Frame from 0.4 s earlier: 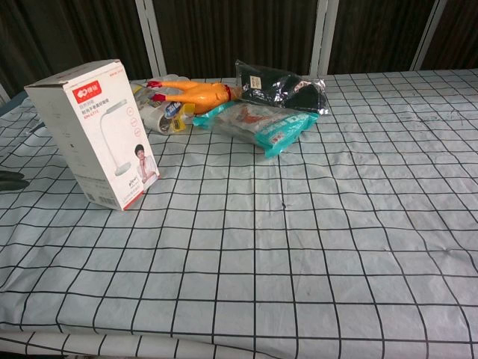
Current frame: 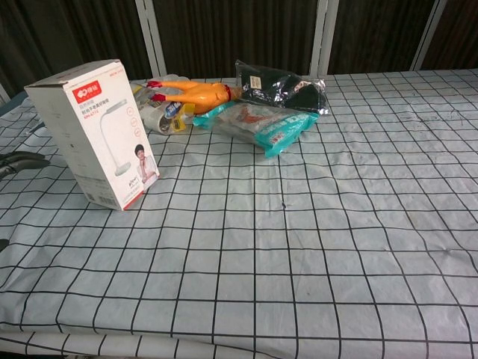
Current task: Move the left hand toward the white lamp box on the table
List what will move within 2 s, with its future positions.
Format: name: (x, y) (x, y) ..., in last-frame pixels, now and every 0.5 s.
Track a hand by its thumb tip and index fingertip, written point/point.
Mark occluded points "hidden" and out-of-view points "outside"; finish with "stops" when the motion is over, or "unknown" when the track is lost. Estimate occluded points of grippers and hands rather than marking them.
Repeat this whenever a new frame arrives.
left robot hand: (8, 241)/(50, 162) (58, 199)/(93, 146) (56, 198)/(94, 151) (39, 203)/(80, 150) outside

